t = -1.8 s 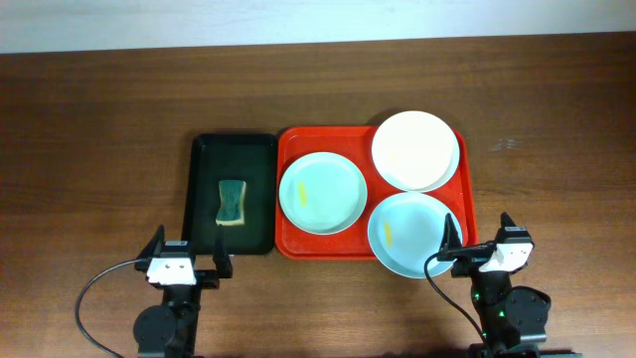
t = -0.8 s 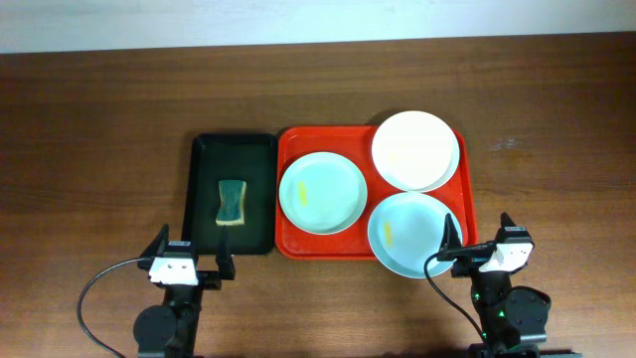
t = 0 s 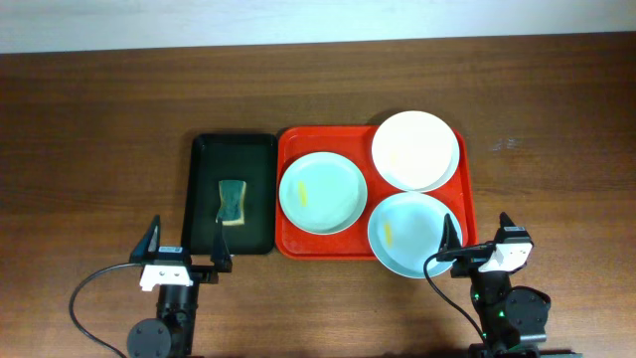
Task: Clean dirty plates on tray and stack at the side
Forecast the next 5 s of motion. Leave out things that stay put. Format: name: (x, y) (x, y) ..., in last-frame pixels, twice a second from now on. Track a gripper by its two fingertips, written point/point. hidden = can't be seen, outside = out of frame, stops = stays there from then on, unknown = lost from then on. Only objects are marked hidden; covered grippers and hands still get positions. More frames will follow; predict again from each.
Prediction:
robot's left gripper: (159, 217)/(216, 218) (131, 207)/(199, 210) (134, 156)/(201, 161) (188, 167)/(233, 166) (218, 179)/(235, 178) (212, 178)/(227, 177) (213, 178)/(224, 177) (213, 178)/(224, 177) (215, 184)/(229, 183) (222, 200)/(236, 199) (224, 200)/(238, 198)
robot's right gripper: (448, 216)/(499, 214) (450, 213)/(503, 207) (453, 180)/(509, 176) (425, 169)/(452, 171) (371, 188)/(390, 187) (361, 184)/(372, 184) (361, 186)/(370, 186) (364, 188)/(365, 188) stops

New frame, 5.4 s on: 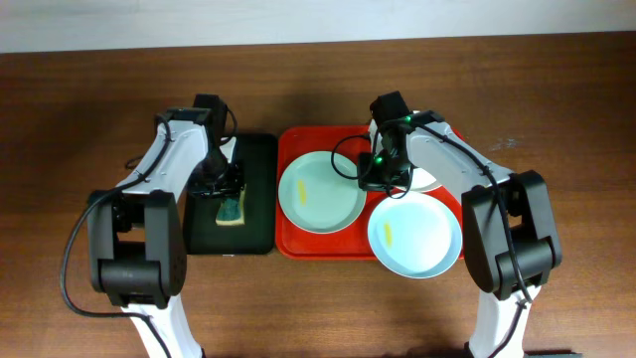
green and yellow sponge: (232, 202) (232, 202) (224, 177) (220, 165) (220, 167) (221, 170) stops
robot's left gripper: (226, 200)/(238, 199) (228, 207)/(239, 206) (230, 190)/(230, 190) (218, 162)/(218, 162) (219, 169)/(219, 169) (220, 170)/(220, 170) (221, 173)/(221, 173) stops

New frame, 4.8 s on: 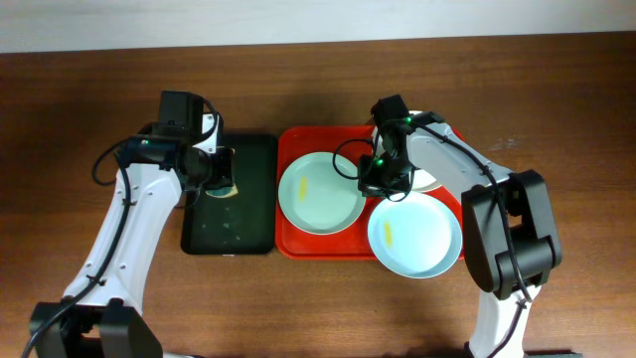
green and yellow sponge: (222, 172) (226, 173) (230, 178) (281, 169) (297, 181) (303, 186) (314, 176) (308, 176) (302, 176) (301, 181) (306, 185)
robot's left gripper: (221, 173)/(221, 173) (226, 174)/(226, 174) (232, 176)/(232, 176) (279, 167)/(279, 167) (302, 182)/(302, 182) (309, 188)/(309, 188) (319, 175)/(319, 175) (302, 167)/(302, 167) (307, 175)/(307, 175) (306, 184)/(306, 184) (315, 173)/(315, 173)

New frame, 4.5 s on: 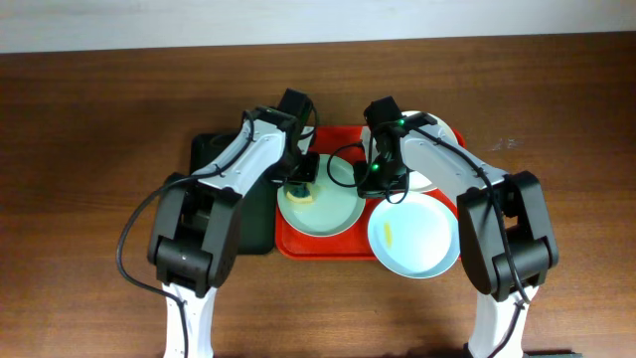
green and yellow sponge: (301, 181) (306, 185) (312, 189) (313, 185) (306, 183) (302, 186) (301, 174) (301, 181) (301, 188) (319, 199) (263, 190)
robot's left gripper: (306, 184)/(306, 184) (315, 173)/(315, 173) (304, 180)/(304, 180) (328, 197)/(328, 197) (307, 185)/(307, 185) (322, 203)/(322, 203) (302, 186)/(302, 186) (328, 206)/(328, 206) (302, 182)/(302, 182) (329, 204)/(329, 204) (258, 177)/(258, 177)

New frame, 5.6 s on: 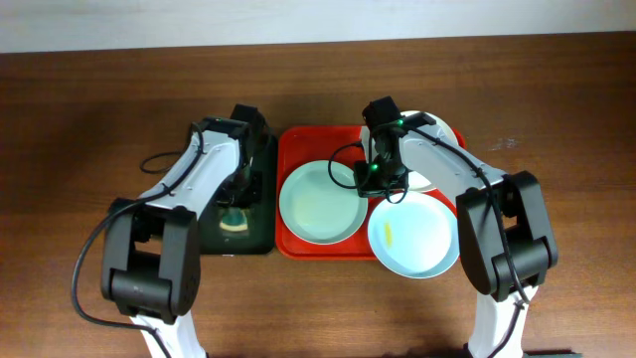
pale green plate: (323, 202) (323, 202) (323, 202) (324, 182) (293, 144) (240, 123) (224, 93) (226, 102) (232, 121) (312, 126) (493, 116)
robot's left gripper: (231, 207)/(241, 207) (177, 153)/(201, 143) (117, 165)/(162, 137) stops
robot's right gripper: (364, 194)/(364, 194) (359, 194)/(368, 194) (361, 192)/(365, 191) (374, 179)/(375, 179) (341, 128)/(341, 128) (255, 100)/(255, 100) (237, 76)/(237, 76) (237, 76)/(237, 76) (249, 100)/(249, 100) (324, 93)/(324, 93) (545, 120)/(545, 120)

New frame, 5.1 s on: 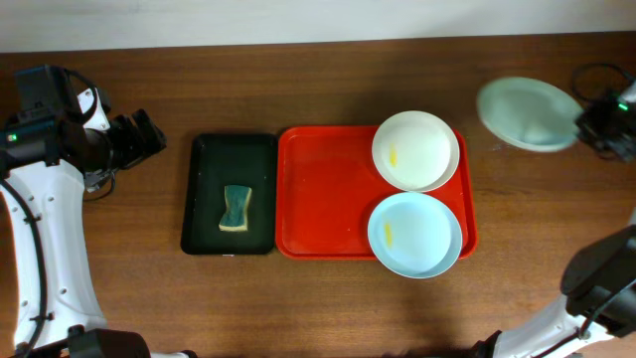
pale green plate: (530, 114) (534, 169) (523, 180) stops
light blue plate: (414, 235) (414, 235) (414, 235) (414, 235) (414, 235) (414, 235) (411, 233) (383, 221) (355, 207) (338, 199) (338, 199)
robot's left gripper: (118, 165)/(163, 137) (118, 165)/(163, 137) (118, 165)/(163, 137) (118, 165)/(163, 137) (118, 166)/(163, 138) (118, 166)/(163, 138) (118, 165)/(163, 137) (118, 166)/(163, 138) (118, 165)/(163, 137) (113, 151)/(158, 124) (171, 164)/(216, 151)
robot's right gripper: (578, 136)/(578, 136) (562, 209)/(562, 209) (549, 202)/(562, 218) (520, 192)/(541, 203) (471, 227)/(488, 233) (457, 240)/(466, 244) (453, 244)/(458, 246) (387, 223)/(387, 223) (374, 211)/(388, 217) (381, 202)/(398, 206) (370, 207)/(386, 210)

